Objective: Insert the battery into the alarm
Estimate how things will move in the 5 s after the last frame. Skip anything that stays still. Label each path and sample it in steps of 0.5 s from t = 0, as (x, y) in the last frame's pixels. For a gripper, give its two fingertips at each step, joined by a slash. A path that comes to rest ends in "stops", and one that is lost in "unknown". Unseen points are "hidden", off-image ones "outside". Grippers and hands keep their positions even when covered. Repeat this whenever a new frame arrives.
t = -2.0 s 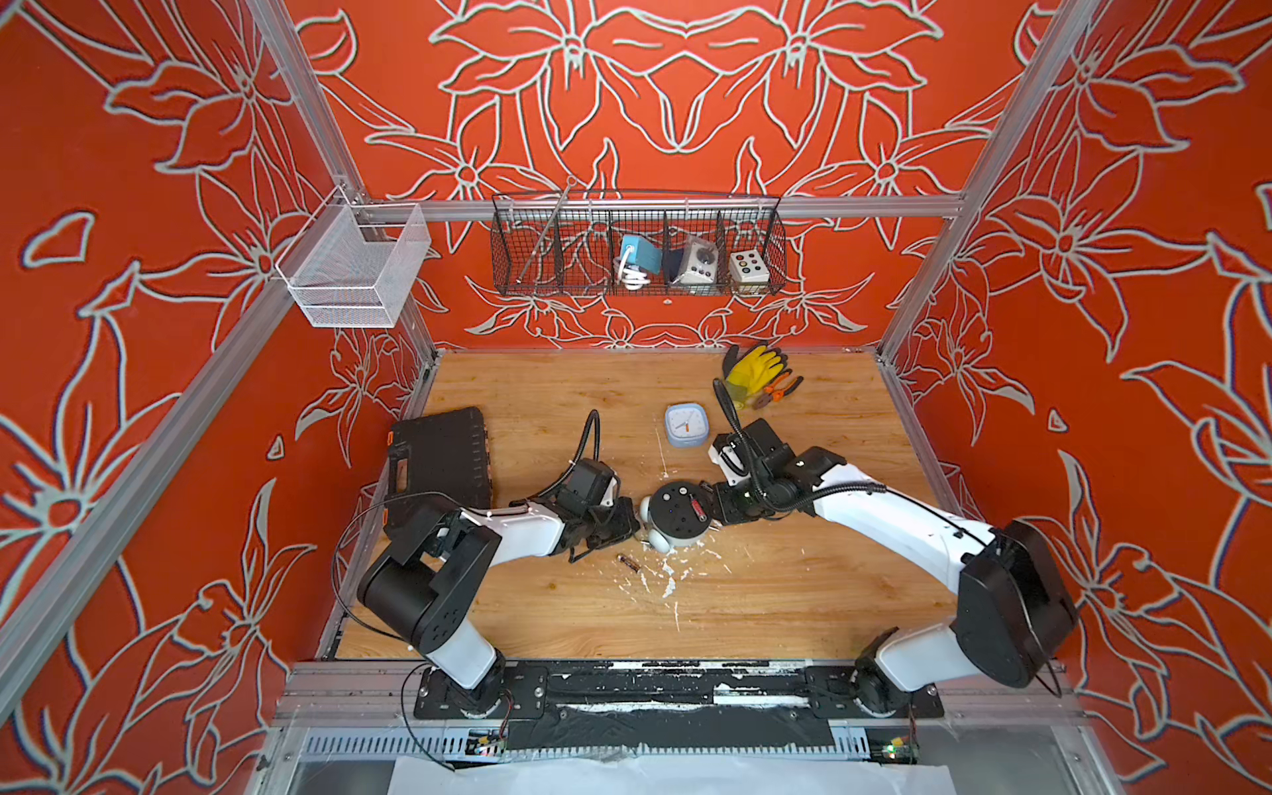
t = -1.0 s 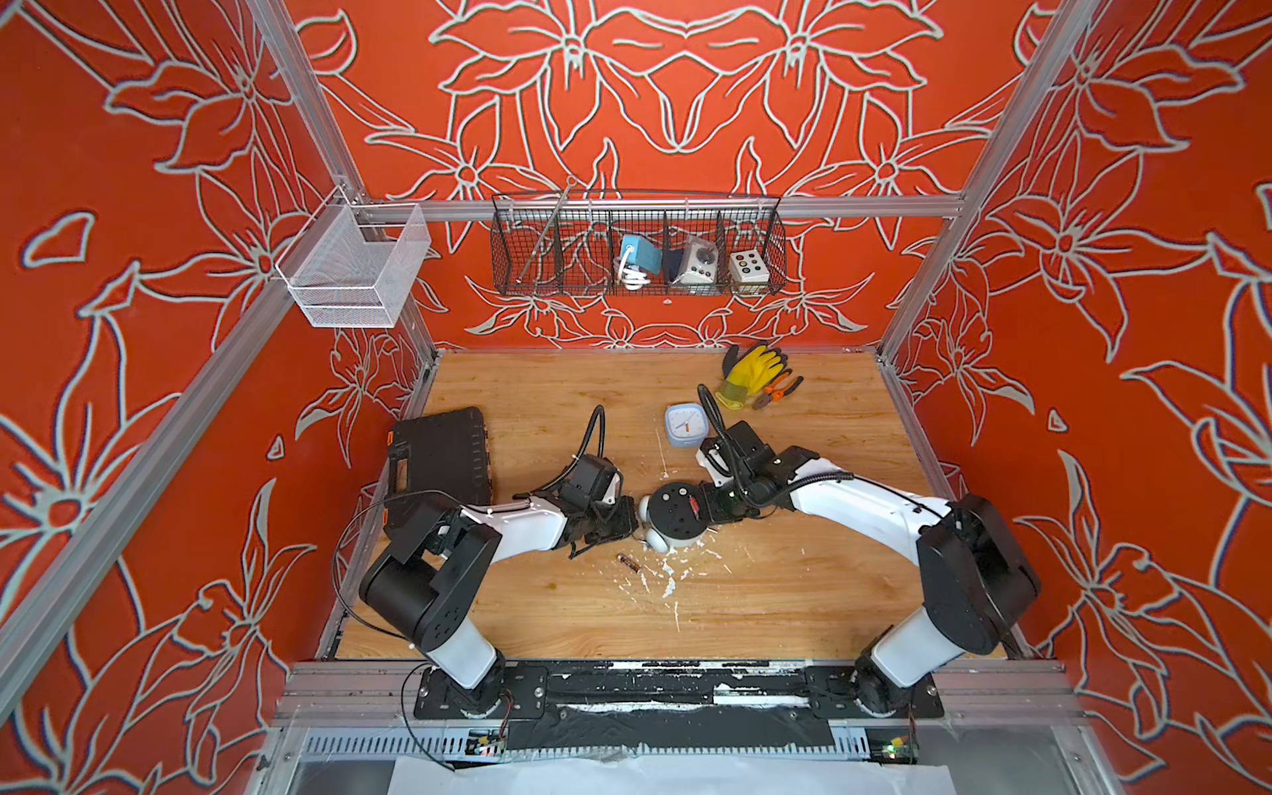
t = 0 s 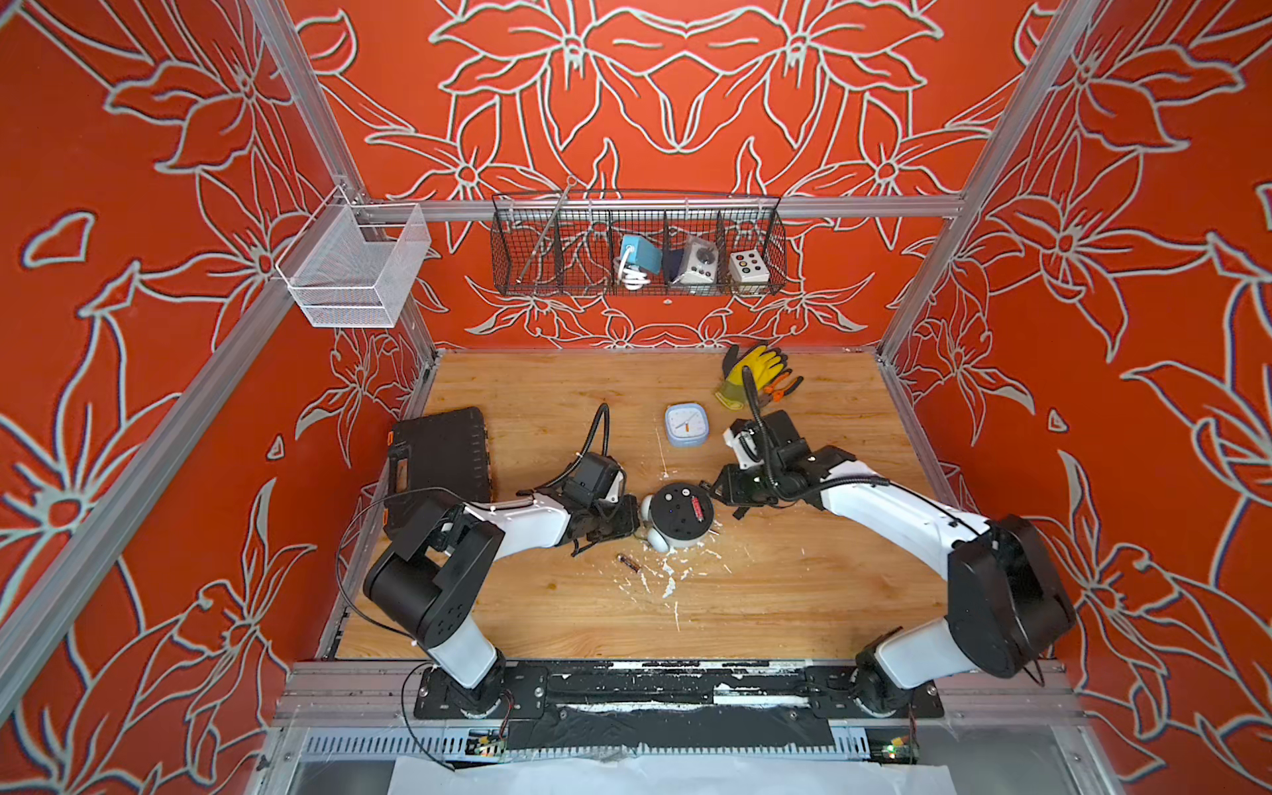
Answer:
left gripper: (646, 527)/(642, 503) (646, 527)/(642, 503) (646, 527)/(642, 503) (646, 527)/(642, 503) (646, 527)/(642, 503) (657, 525)/(651, 500) (670, 524)/(663, 497) (696, 500)/(682, 479) (710, 468)/(688, 458) (710, 445)/(688, 445) (708, 445)/(686, 439)
right gripper: (715, 495)/(713, 487) (726, 506)/(723, 498) (737, 517)/(732, 509) (741, 519)/(735, 511) (748, 519)/(742, 512) (738, 503)/(733, 495) (724, 484)/(721, 473) (710, 464)/(710, 450) (711, 446)/(708, 437) stops

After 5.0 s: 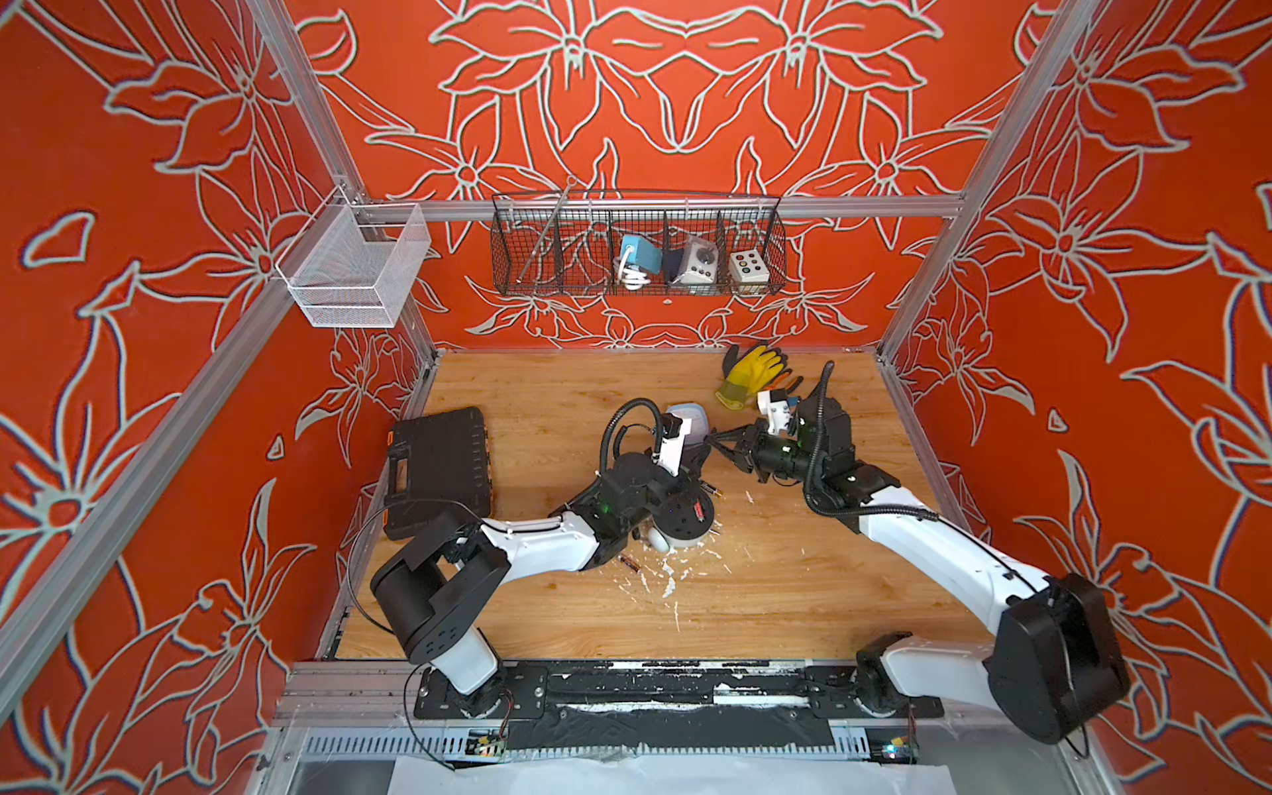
left gripper: (708, 445)/(686, 439) (700, 453)/(680, 441) (691, 457)/(667, 449) (669, 463)/(649, 467) (651, 483)/(644, 473) (648, 490)/(646, 473) (646, 491)/(644, 473) (646, 493)/(646, 477) (648, 495)/(648, 477) (650, 503)/(649, 484) (652, 505)/(650, 485)
right gripper: (712, 441)/(708, 433) (710, 447)/(706, 439) (724, 464)/(720, 456) (724, 484)/(721, 478) (706, 495)/(702, 486) (703, 498)/(696, 487) (706, 499)/(698, 489) (706, 497)/(696, 489) (727, 463)/(719, 455) (742, 445)/(732, 437) (743, 445)/(733, 437)

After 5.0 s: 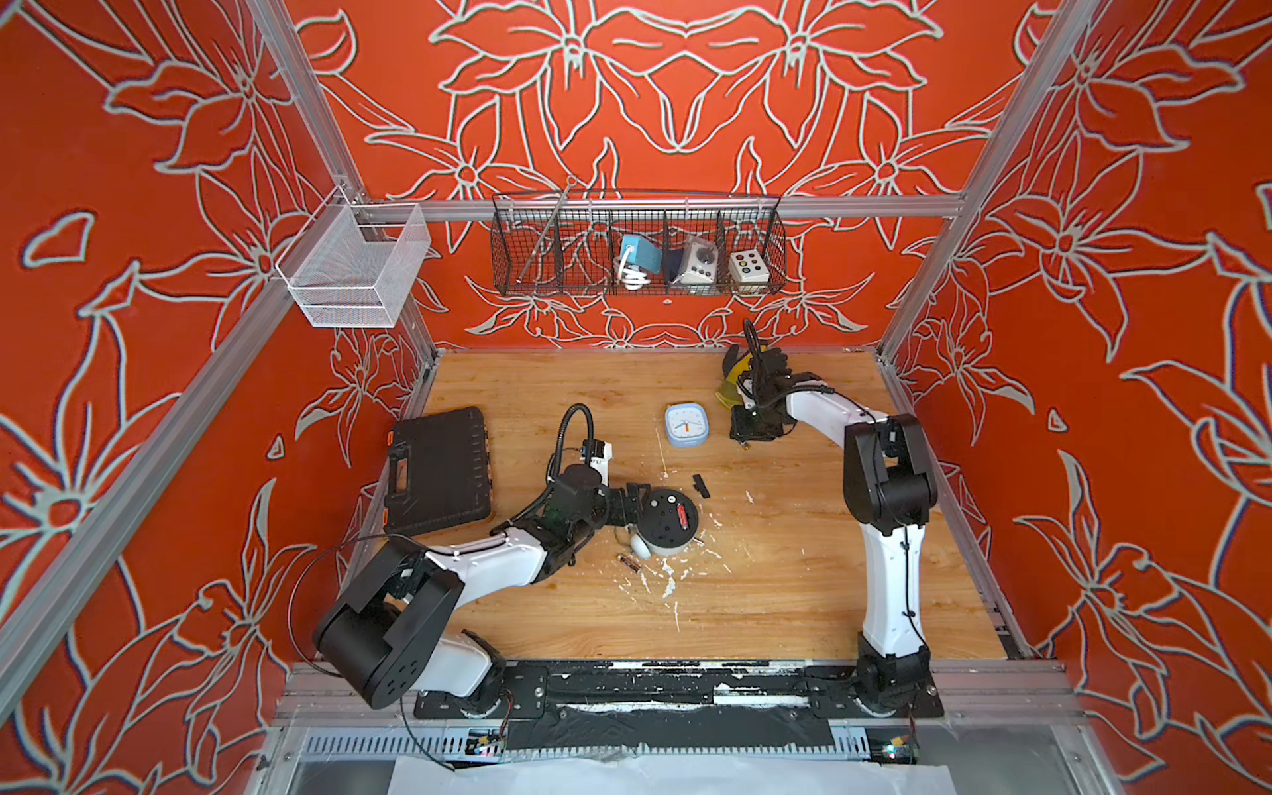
right gripper: (743, 445)/(733, 437) (745, 443)/(735, 435) (694, 465)/(686, 457) (699, 476)/(689, 470) (706, 484)/(696, 478) (716, 495)/(709, 489) (719, 493)/(713, 487) (713, 503)/(708, 495) (710, 503)/(706, 495) (699, 499)/(693, 491) (699, 499)/(695, 493)

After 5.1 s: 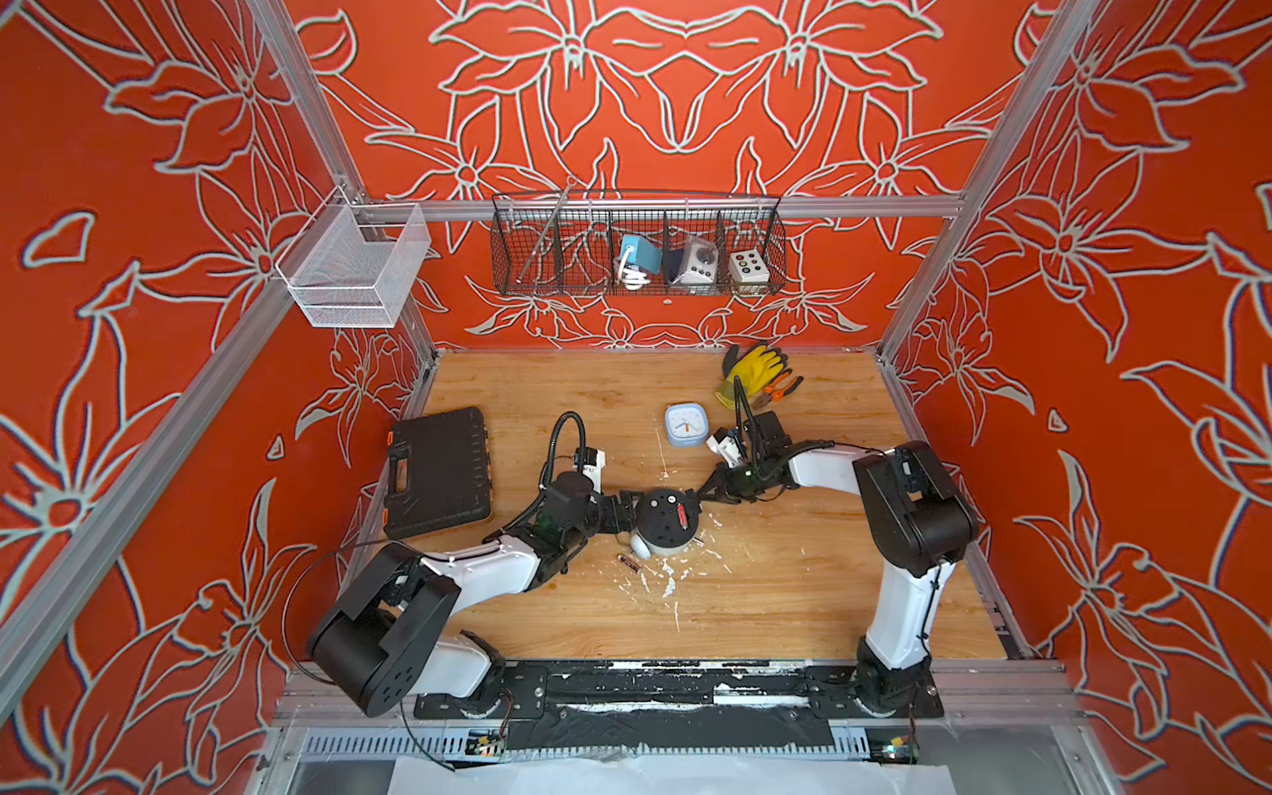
left gripper: (644, 515)/(642, 493) (637, 517)/(635, 496) (631, 522)/(629, 506) stops

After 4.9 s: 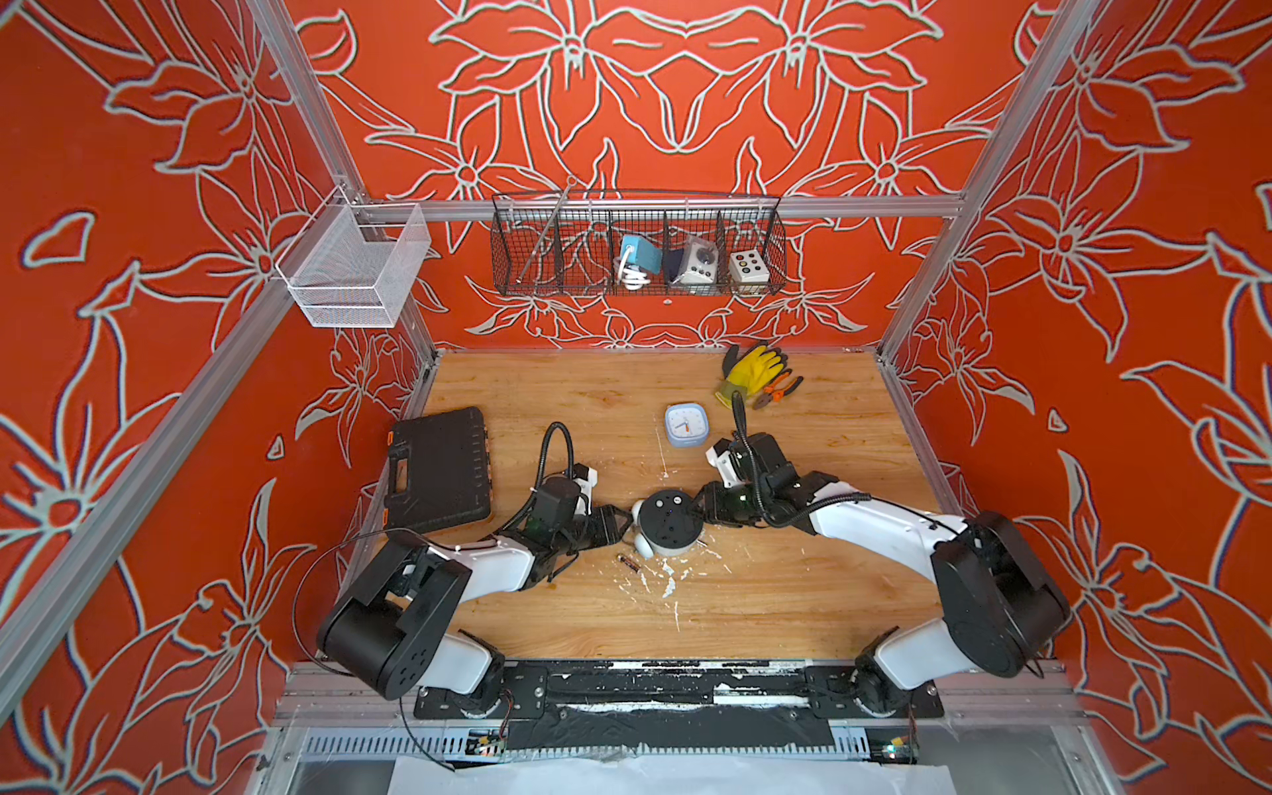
white twin-bell alarm clock: (668, 521) (667, 521) (662, 521) (662, 521) (662, 521) (662, 521) (670, 522) (685, 523) (701, 525) stops
black battery cover: (688, 517) (687, 517) (682, 517) (682, 517) (682, 517) (682, 517) (690, 517) (706, 518) (722, 519) hidden hidden
left gripper: (632, 523)/(628, 515) (632, 523)/(628, 515) (632, 523)/(628, 515) (632, 523)/(628, 515) (632, 523)/(628, 515) (626, 525)/(622, 517) (630, 526)/(626, 518) (640, 524)/(637, 516) (651, 523)/(647, 515) (621, 520)/(623, 504) (606, 519)/(610, 499)
right gripper: (698, 509)/(696, 499) (701, 513)/(697, 503) (696, 513)/(693, 503) (696, 515)/(692, 505) (695, 514)/(691, 504) (692, 506)/(690, 497) (704, 512)/(701, 500) (715, 514)/(712, 500) (727, 517)/(723, 499) (681, 543)/(669, 517) (654, 555)/(638, 525)

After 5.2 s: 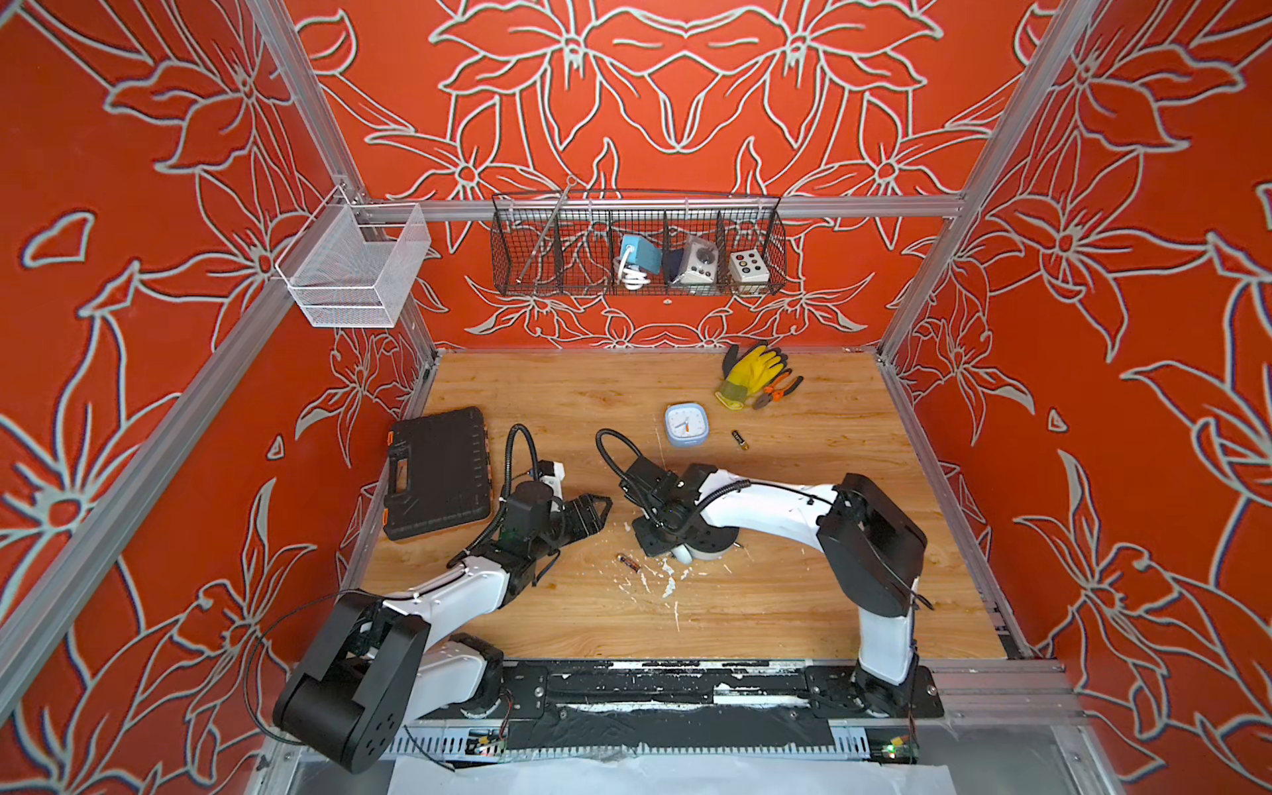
white twin-bell alarm clock: (702, 527) (697, 523) (672, 507) (645, 496) (641, 498) (645, 506) stops
left gripper: (606, 519)/(610, 499) (606, 520)/(610, 501) (606, 521)/(610, 503) (608, 522)/(612, 504) (610, 522)/(614, 504) (612, 521)/(616, 503) (600, 505)/(601, 477) (584, 491)/(582, 451) (558, 515)/(554, 471) stops
right gripper: (652, 555)/(636, 525) (649, 553)/(633, 523) (642, 535)/(625, 510) (642, 499)/(625, 485) (663, 492)/(648, 481) (692, 502)/(678, 490) (716, 493)/(704, 474) (743, 485)/(733, 457) (819, 511)/(805, 477) stops

